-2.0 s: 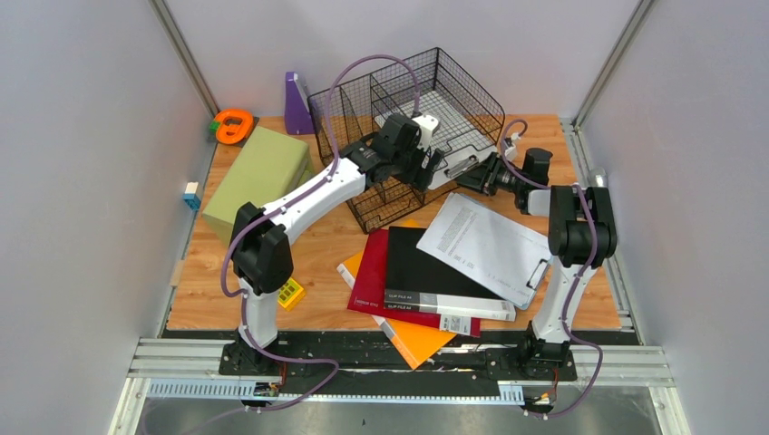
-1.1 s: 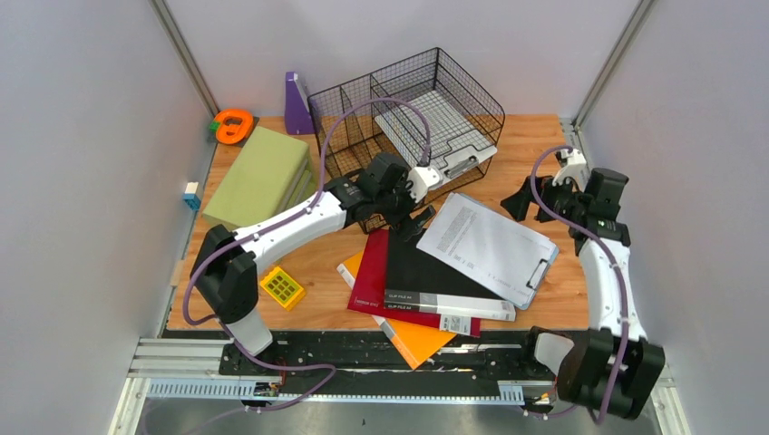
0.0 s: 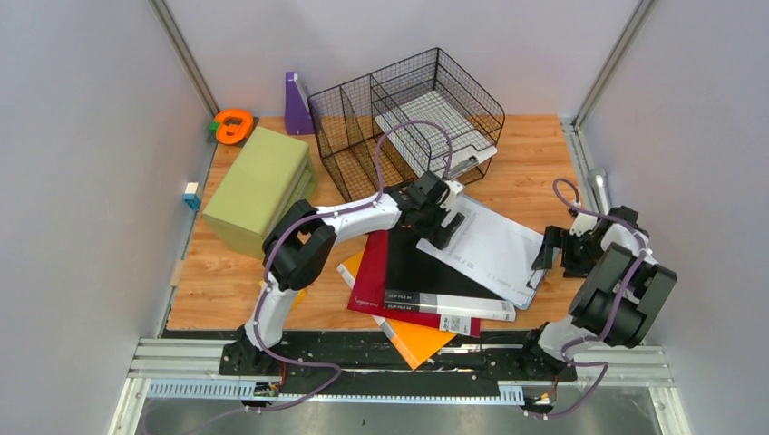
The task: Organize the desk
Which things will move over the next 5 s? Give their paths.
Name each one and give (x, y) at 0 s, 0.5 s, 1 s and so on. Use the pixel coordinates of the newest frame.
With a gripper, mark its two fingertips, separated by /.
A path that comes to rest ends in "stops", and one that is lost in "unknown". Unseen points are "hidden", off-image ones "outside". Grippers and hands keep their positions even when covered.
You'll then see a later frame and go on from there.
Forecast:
black wire desk organizer: (406, 133) (405, 133) (401, 132) (400, 132) (400, 132) (400, 132) (398, 131) stops
robot's left gripper: (422, 226)/(446, 243) (428, 231)/(452, 244) (428, 231)/(451, 242) (425, 236)/(449, 245) (423, 237)/(448, 245) (428, 241)/(452, 248) (427, 242)/(447, 248) (431, 244)/(446, 245) (434, 249)/(448, 247) (421, 256)/(443, 252) (430, 248)/(452, 244)
robot's right gripper: (532, 266)/(562, 273) (528, 240)/(546, 252) (531, 236)/(546, 250) (536, 243)/(560, 258) (540, 253)/(565, 267) (526, 242)/(543, 260) (527, 239)/(543, 255) stops

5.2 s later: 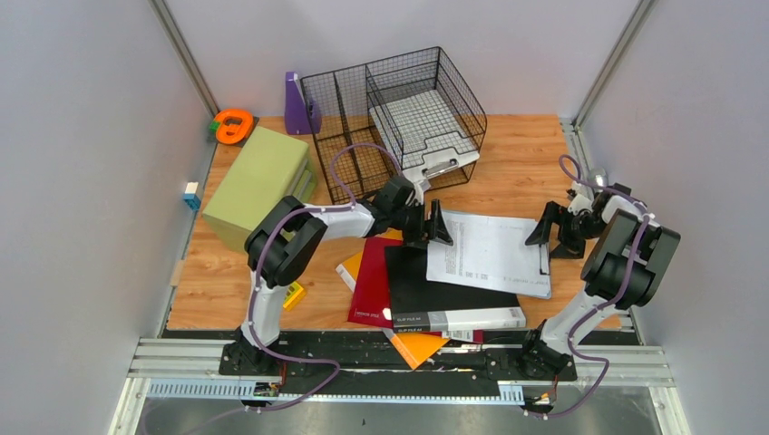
blue clipboard with papers: (490, 254) (493, 249) (487, 245) (481, 247) (471, 245) (469, 218) (476, 188) (479, 170) (476, 149) (469, 128) (463, 105)
robot's left gripper: (432, 248)/(453, 243) (444, 244)/(457, 239) (449, 245)/(455, 242) (447, 249)/(447, 249) (439, 243)/(439, 243) (435, 218)/(435, 218) (438, 193)/(438, 193) (433, 146)/(435, 146) (392, 119)/(409, 118) (361, 110)/(381, 110) (356, 113)/(377, 114)
robot's right gripper: (526, 243)/(548, 254) (527, 244)/(550, 255) (522, 243)/(544, 254) (521, 243)/(542, 254) (517, 240)/(536, 250) (512, 226)/(525, 234) (516, 200)/(519, 201) (513, 183)/(513, 183) (519, 168)/(519, 168) (519, 126)/(518, 126) (498, 110)/(498, 110)

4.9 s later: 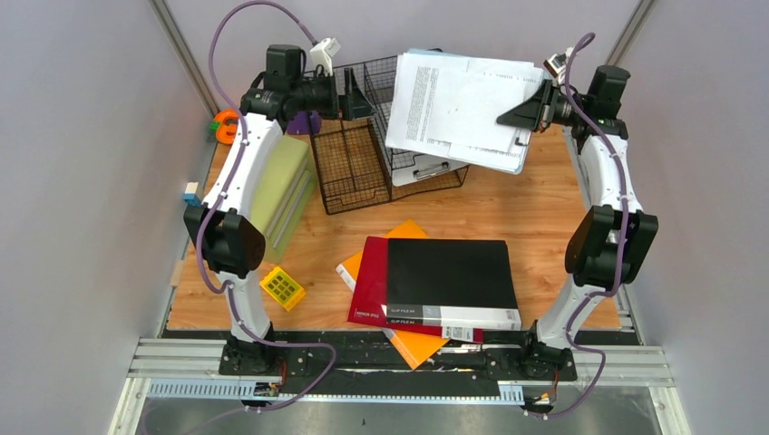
blue clipboard with papers: (464, 111) (456, 88) (448, 99) (451, 105) (441, 109) (433, 112) (432, 114) (430, 111) stops
robot's left gripper: (356, 111)/(377, 112) (347, 115)/(370, 114) (350, 136)/(372, 131) (364, 138)/(386, 136) (385, 144)/(407, 147) (392, 150)/(417, 163) (422, 153)/(441, 186) (418, 149)/(431, 182) (411, 132)/(425, 164) (404, 128)/(418, 159) (401, 129)/(414, 160)
robot's right gripper: (498, 118)/(498, 119) (494, 95)/(494, 95) (464, 119)/(465, 121) (472, 122)/(472, 124) (450, 127)/(455, 140) (441, 132)/(454, 149) (472, 132)/(486, 145) (473, 128)/(480, 135) (464, 118)/(473, 124) (462, 114)/(479, 121) (467, 109)/(487, 112)

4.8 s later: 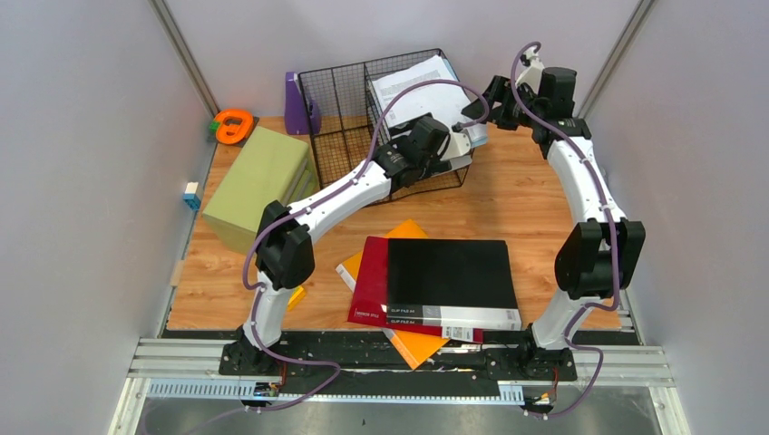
robot's left gripper: (401, 129)/(415, 160) (403, 124)/(413, 156) (406, 116)/(411, 150) (403, 117)/(404, 150) (402, 114)/(402, 148) (397, 123)/(400, 156) stops
robot's right gripper: (465, 110)/(484, 115) (468, 105)/(489, 107) (465, 111)/(485, 114) (464, 109)/(484, 112) (463, 106)/(485, 108) (454, 118)/(473, 120) (455, 122)/(472, 119) (452, 120)/(478, 112) (453, 106)/(481, 97) (455, 120)/(480, 112) (461, 122)/(488, 114)

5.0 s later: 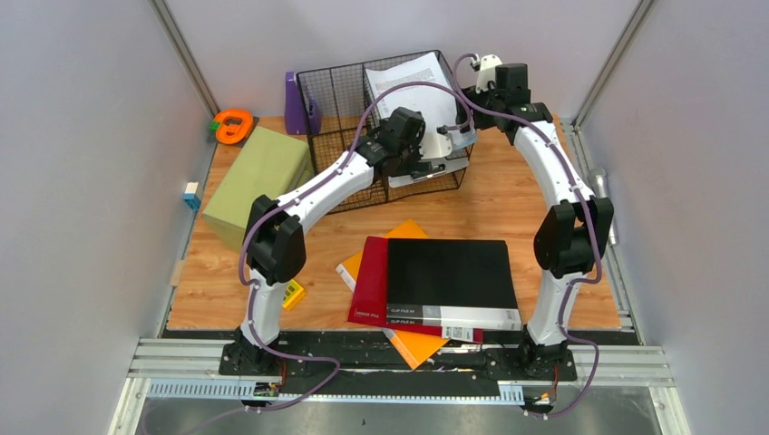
black clip file: (452, 284) (452, 284) (452, 284) (452, 284) (452, 284) (452, 284) (452, 284) (453, 284) (463, 285) (467, 282) (467, 279)
robot's left gripper: (391, 126)/(399, 159) (391, 126)/(399, 159) (389, 125)/(398, 157) (388, 124)/(399, 157) (373, 130)/(391, 162) (358, 216)/(376, 242) (380, 269)/(396, 280) (388, 285)/(405, 286) (400, 289)/(411, 284) (407, 275)/(417, 269) (398, 262)/(412, 255)
robot's right gripper: (460, 121)/(487, 114) (467, 132)/(493, 124) (466, 132)/(492, 123) (466, 131)/(493, 125) (493, 179)/(521, 167) (480, 261)/(499, 242) (481, 288)/(498, 266) (483, 292)/(499, 271) (481, 290)/(496, 271) (481, 287)/(496, 269) (483, 274)/(501, 258)

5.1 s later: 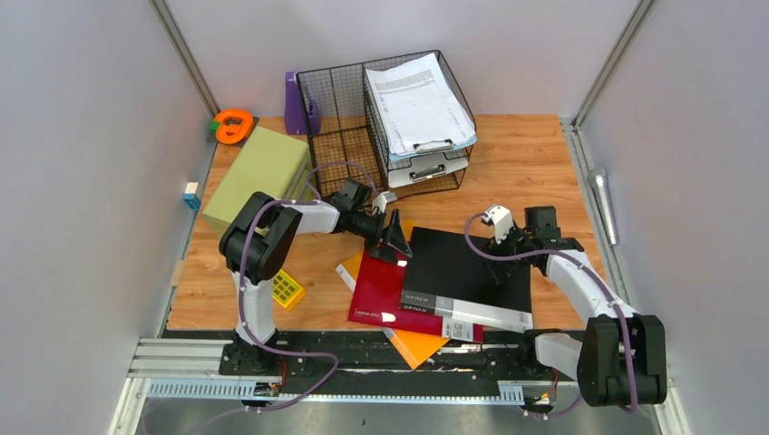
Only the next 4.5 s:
black clip file: (467, 279) (477, 280) (481, 278) (481, 278) (489, 277) (494, 276) (495, 276) (483, 264) (460, 240) (457, 230)
robot's left gripper: (398, 262)/(412, 255) (411, 279)/(426, 273) (414, 272)/(427, 263) (409, 254)/(426, 247) (428, 255)/(440, 247) (434, 251)/(435, 251) (433, 251)/(433, 251) (424, 241)/(424, 241) (405, 208)/(405, 208) (406, 200)/(406, 200)
robot's right gripper: (483, 272)/(501, 256) (484, 274)/(501, 260) (483, 266)/(499, 253) (483, 265)/(499, 253) (481, 260)/(497, 248) (481, 258)/(495, 248) (483, 267)/(502, 254) (489, 264)/(511, 246) (485, 283)/(502, 259) (484, 292)/(495, 265)

